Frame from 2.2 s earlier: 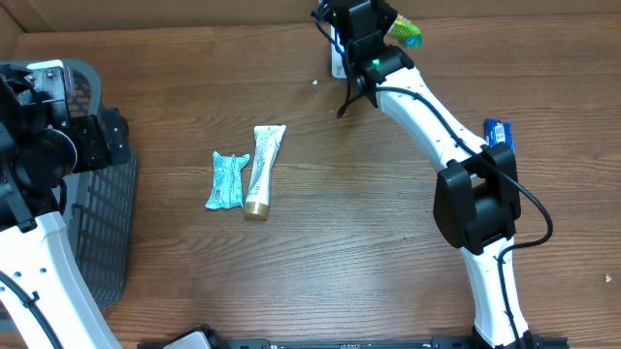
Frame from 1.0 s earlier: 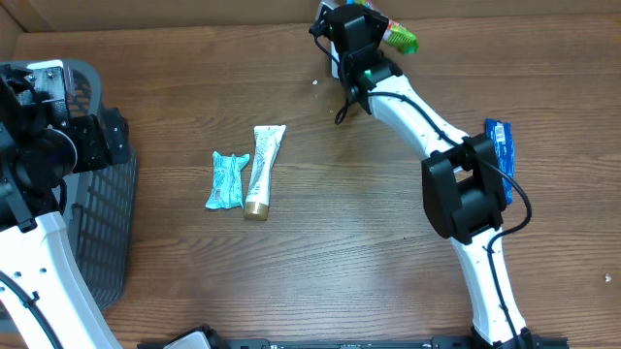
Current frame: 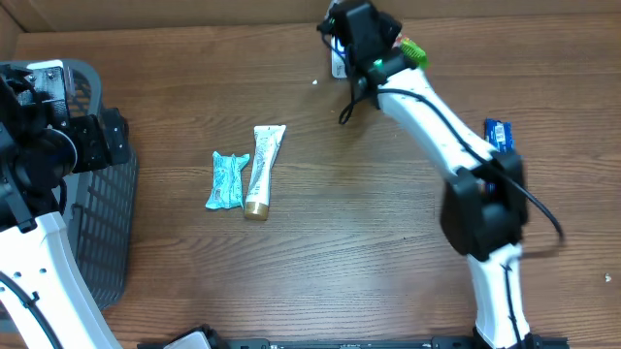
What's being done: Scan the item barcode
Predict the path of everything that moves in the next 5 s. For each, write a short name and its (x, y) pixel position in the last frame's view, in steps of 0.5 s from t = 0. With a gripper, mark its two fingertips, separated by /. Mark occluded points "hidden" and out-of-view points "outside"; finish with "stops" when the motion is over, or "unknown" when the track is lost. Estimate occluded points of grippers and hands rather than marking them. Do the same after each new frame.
green snack bag: (383, 40) (443, 72) (501, 110) (498, 139) (486, 138) stops
white tube with gold cap: (263, 172) (263, 172) (263, 172) (263, 172) (263, 172) (263, 172) (263, 172) (265, 172) (277, 172) (286, 172) (279, 173)
right gripper: (375, 34)/(378, 39) (438, 73)/(442, 74) (509, 106)/(512, 103) (529, 114)/(537, 115) (490, 102)/(503, 109) (374, 122)/(385, 126) (277, 144)/(286, 145) (259, 167)/(268, 166) (277, 170)/(286, 166) (293, 150)/(302, 149) (270, 127)/(284, 136)

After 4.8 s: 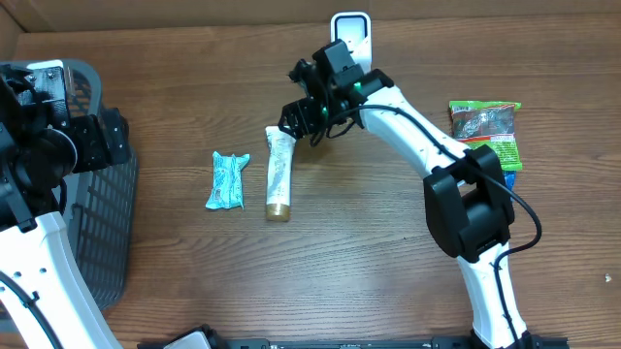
white tube with gold cap: (279, 173) (278, 173) (277, 175) (281, 176) (282, 176) (293, 180) (303, 179) (312, 178) (318, 178) stops
right gripper: (279, 127)/(290, 134) (255, 126)/(275, 139) (277, 143)/(289, 148) (316, 165)/(325, 160) (281, 135)/(296, 140) (278, 153)/(290, 161) (291, 155)/(301, 159) (306, 150)/(315, 149) (312, 152)/(321, 147) (302, 167)/(314, 159) (295, 177)/(310, 167)

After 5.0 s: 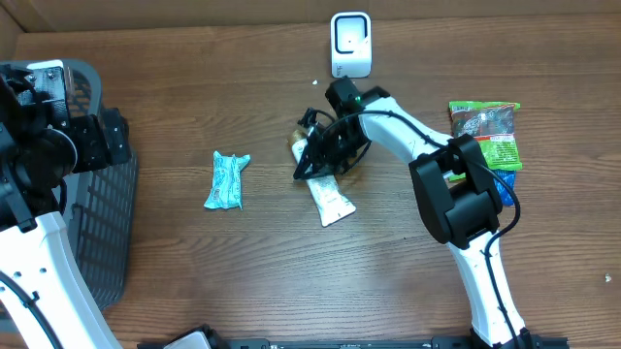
white tube with gold cap: (321, 179) (321, 179) (321, 179) (320, 180) (314, 183) (318, 174) (335, 146) (335, 146) (338, 141) (343, 136) (351, 127)
right gripper: (295, 177)/(310, 167) (320, 137)/(340, 133) (310, 167)/(328, 161) (305, 170)/(323, 164) (295, 171)/(312, 166) (304, 159)/(317, 156) (328, 132)/(338, 130) (331, 138)/(340, 136) (334, 135)/(342, 133) (336, 130)/(345, 128) (344, 121)/(352, 119)

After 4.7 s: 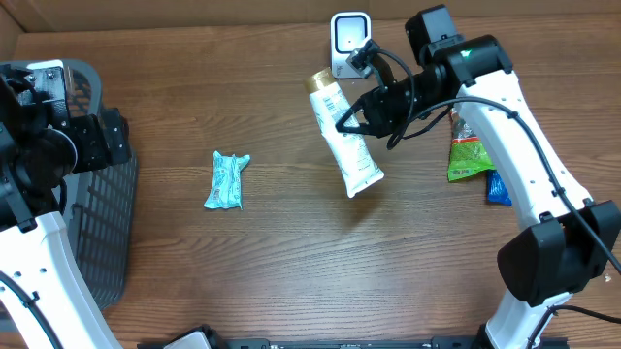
white tube with gold cap: (344, 134) (355, 122) (368, 107) (391, 74) (414, 41) (428, 21) hidden (379, 14) (374, 14) (374, 16) (377, 27)
right gripper: (337, 128)/(345, 126) (349, 116)/(357, 114) (362, 100)/(370, 98) (384, 67)/(392, 66) (406, 34)/(414, 35) (401, 10)/(408, 12) (372, 6)/(377, 9) (367, 10)/(372, 15) (363, 10)/(368, 15) (363, 11)/(368, 16) (366, 22)/(371, 26)

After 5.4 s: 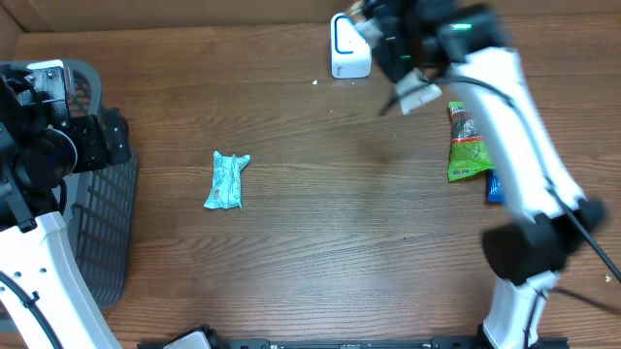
white tube with gold cap: (390, 56) (454, 123) (467, 153) (475, 153) (475, 153) (475, 155) (471, 162) (461, 168) stops
right gripper: (378, 52)/(385, 50) (448, 114)/(455, 113) (463, 147)/(471, 145) (474, 147)/(481, 145) (474, 147)/(481, 145) (473, 140)/(485, 141) (473, 104)/(505, 118) (435, 76)/(472, 91) (354, 91)/(389, 102) (279, 134)/(296, 134) (259, 147)/(276, 149)

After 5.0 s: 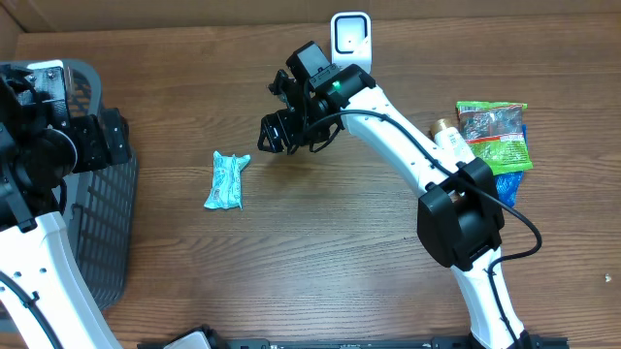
teal packet: (227, 180) (227, 180) (227, 180) (229, 183) (253, 184) (302, 178) (311, 176) (311, 176) (312, 176) stops
right gripper: (259, 147)/(276, 149) (249, 147)/(264, 150) (226, 169)/(239, 173) (223, 183)/(233, 187) (256, 185)/(263, 186) (310, 168)/(317, 164) (295, 162)/(309, 157) (270, 182)/(282, 179) (263, 196)/(278, 187) (280, 180)/(308, 169) (300, 169)/(321, 162)

